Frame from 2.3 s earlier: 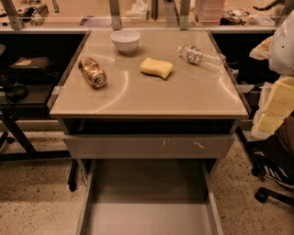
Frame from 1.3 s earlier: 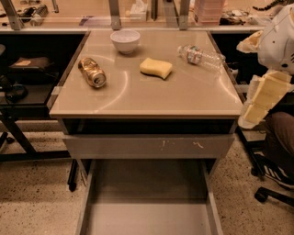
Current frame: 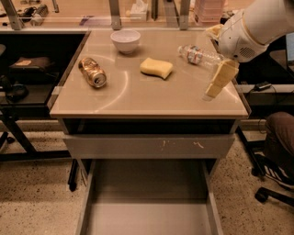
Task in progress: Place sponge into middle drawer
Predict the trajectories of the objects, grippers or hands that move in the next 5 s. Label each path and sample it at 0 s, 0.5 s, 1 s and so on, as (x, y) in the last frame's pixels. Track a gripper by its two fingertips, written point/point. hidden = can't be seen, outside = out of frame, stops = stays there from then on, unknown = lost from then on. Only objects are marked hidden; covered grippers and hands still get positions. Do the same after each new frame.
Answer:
robot gripper: (207, 98)/(205, 32) (200, 93)/(205, 32) (189, 85)/(201, 33) (183, 82)/(195, 34) (173, 78)/(186, 35) (165, 73)/(175, 38) (159, 72)/(170, 39) (154, 73)/(169, 38) (153, 75)/(166, 43) (153, 77)/(163, 50) (153, 78)/(163, 53)

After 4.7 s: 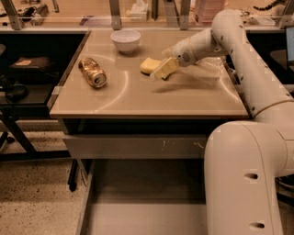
yellow sponge: (157, 68) (156, 68) (153, 70) (152, 71) (152, 71) (154, 71) (158, 73) (176, 78) (194, 93) (198, 124) (196, 131)
robot gripper: (153, 78)/(163, 53) (153, 76)/(161, 55) (151, 73)/(155, 61) (151, 71)/(153, 62) (151, 71)/(153, 63) (153, 71)/(154, 63) (158, 72)/(160, 63) (178, 80)/(179, 68) (196, 96)/(198, 82) (200, 127)/(201, 112) (197, 134)/(198, 119)

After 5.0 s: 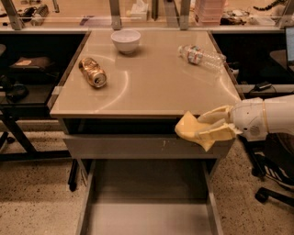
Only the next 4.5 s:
yellow sponge: (196, 131) (192, 142) (178, 163) (164, 180) (156, 189) (156, 190) (160, 194) (164, 199) (164, 203) (164, 205)
robot gripper: (197, 134)/(198, 119) (193, 146)/(195, 131) (178, 167)/(181, 152) (164, 185)/(167, 170) (155, 193)/(158, 180) (155, 193)/(158, 181) (158, 196)/(162, 185) (162, 201)/(165, 190) (162, 205)/(165, 194) (162, 208)/(165, 197)

